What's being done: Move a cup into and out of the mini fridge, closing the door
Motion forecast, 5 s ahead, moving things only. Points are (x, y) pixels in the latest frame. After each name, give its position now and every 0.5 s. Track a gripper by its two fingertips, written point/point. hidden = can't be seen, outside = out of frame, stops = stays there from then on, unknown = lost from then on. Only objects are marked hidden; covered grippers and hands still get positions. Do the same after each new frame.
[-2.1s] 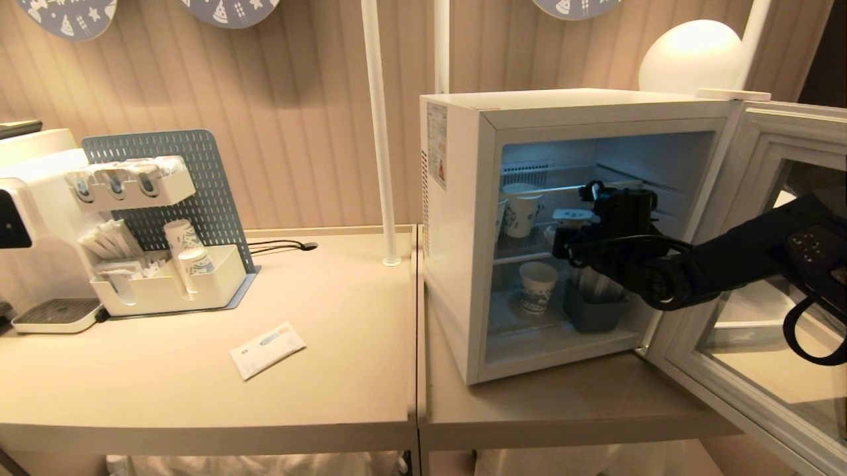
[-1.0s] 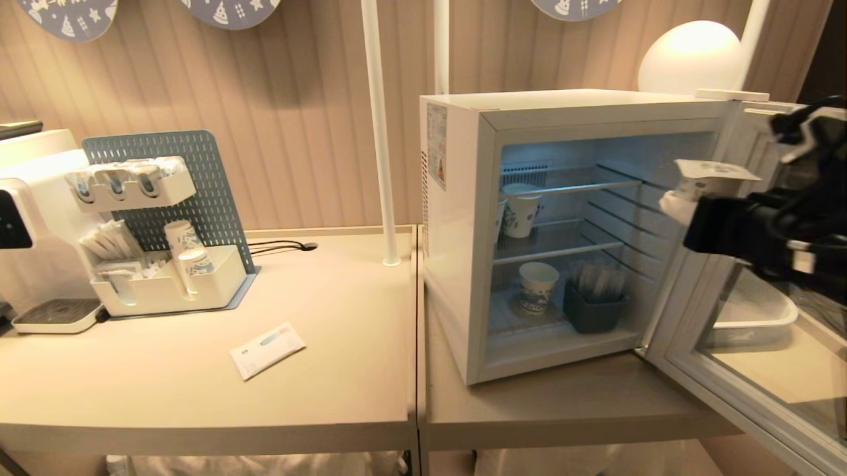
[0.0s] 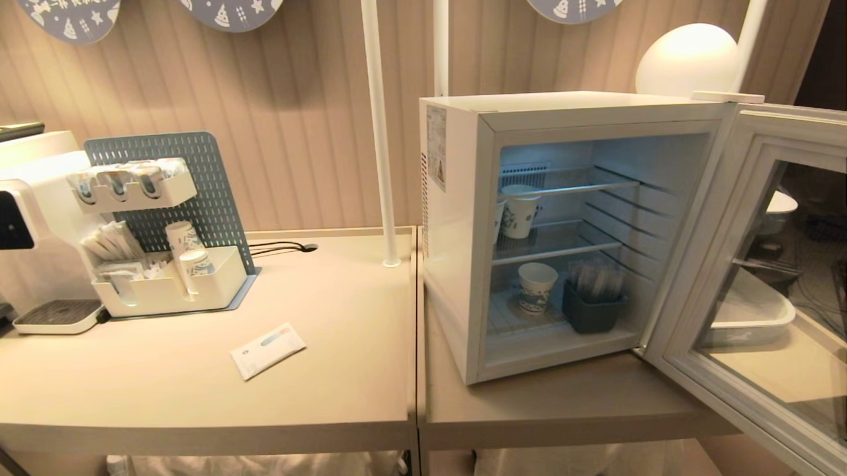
small white yogurt cup: hidden hidden hidden hidden hidden hidden hidden hidden hidden (667, 315) (581, 304)
mini fridge door with glass window: (770, 284) (770, 284) (771, 275) (773, 266) (800, 265) (823, 265) (838, 275) (840, 288) (842, 297) hidden hidden
robot's right gripper: outside outside outside outside outside outside outside outside (838, 400)/outside (621, 334)/(640, 332) (570, 315)/(590, 312)

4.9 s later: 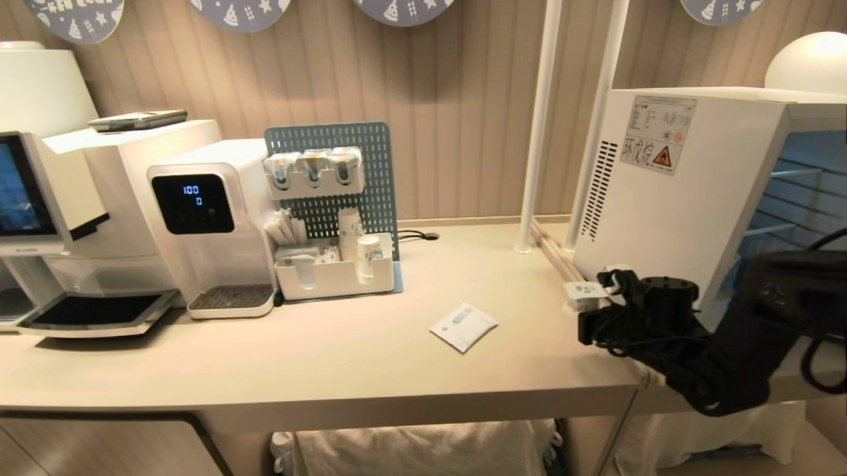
small white yogurt cup: (585, 300) (575, 314) (570, 321) (567, 320) (566, 319) (566, 319) (566, 322) (562, 345) (557, 368) stops
robot's right gripper: (573, 313)/(592, 310) (569, 323)/(589, 321) (567, 331)/(586, 328) (564, 330)/(583, 327) (564, 330)/(583, 327) (564, 328)/(583, 325) (556, 329)/(592, 323) (555, 332)/(602, 325) (551, 349)/(605, 338) (551, 354)/(607, 344) (586, 341)/(631, 336)

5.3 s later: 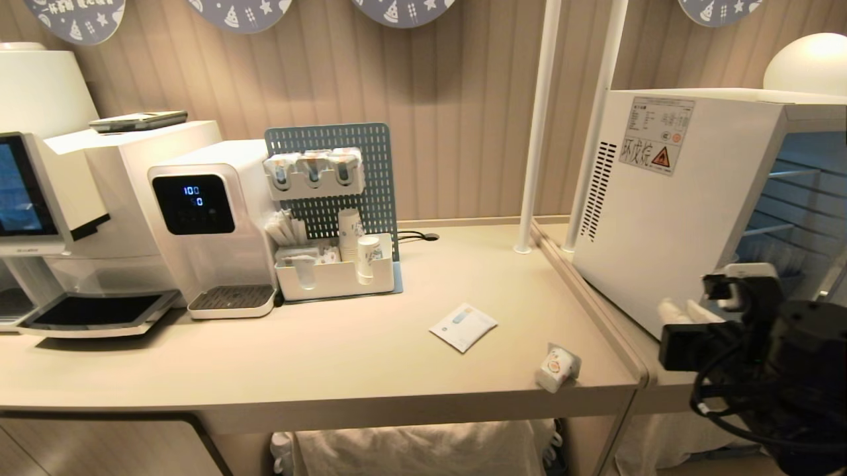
small white yogurt cup: (557, 368) (557, 368) (557, 368) (557, 368) (557, 368) (549, 352) (533, 335) (497, 334) (448, 335) (400, 337) (352, 338)
mini fridge door with glass window: (843, 294) (843, 294) (843, 294) (843, 294) (843, 294) (840, 274) (834, 251) (819, 244) (797, 241) (771, 243) (743, 244)
robot's right gripper: (680, 313)/(697, 312) outside stops

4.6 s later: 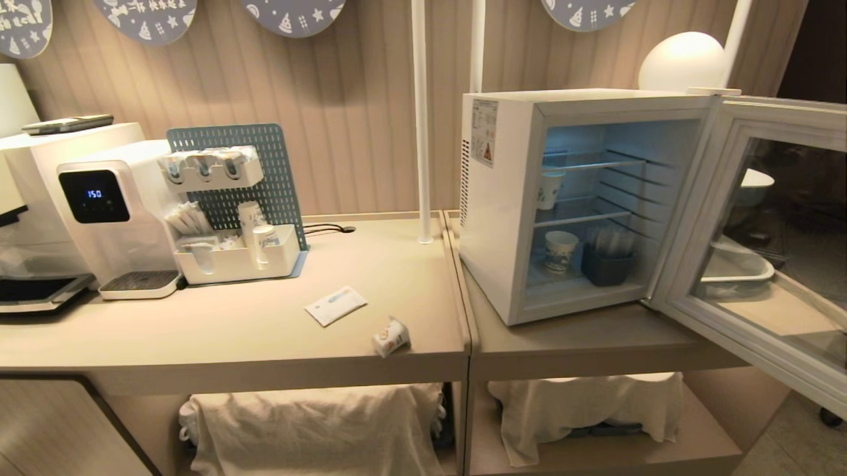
small white yogurt cup: (390, 337) (342, 338) (295, 341) (248, 342) (214, 345) (184, 348) (175, 353) stops
mini fridge door with glass window: (766, 243) (738, 245) (706, 248) (668, 251) (638, 255) (613, 260) (610, 262) (610, 262) (597, 264) (581, 268) (525, 280)
robot's right gripper: outside outside outside outside outside outside outside outside (738, 232)/(738, 234) (670, 267)/(670, 269) (546, 254)/(547, 255)

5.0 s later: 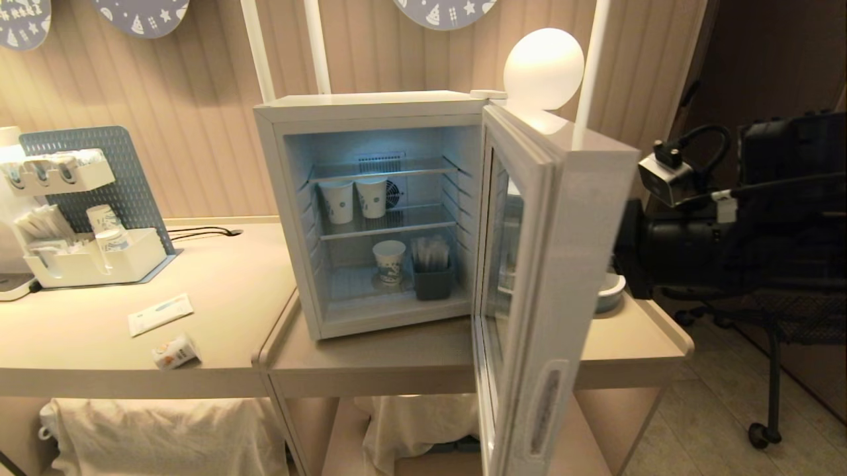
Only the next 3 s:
mini fridge door with glass window: (525, 280) (429, 269) (390, 250) (388, 237) (386, 227) stops
robot's right gripper: (546, 254)/(547, 255) (482, 193)/(484, 193) (453, 201)/(455, 201) (461, 187)/(463, 187) (722, 91)/(726, 91) outside outside

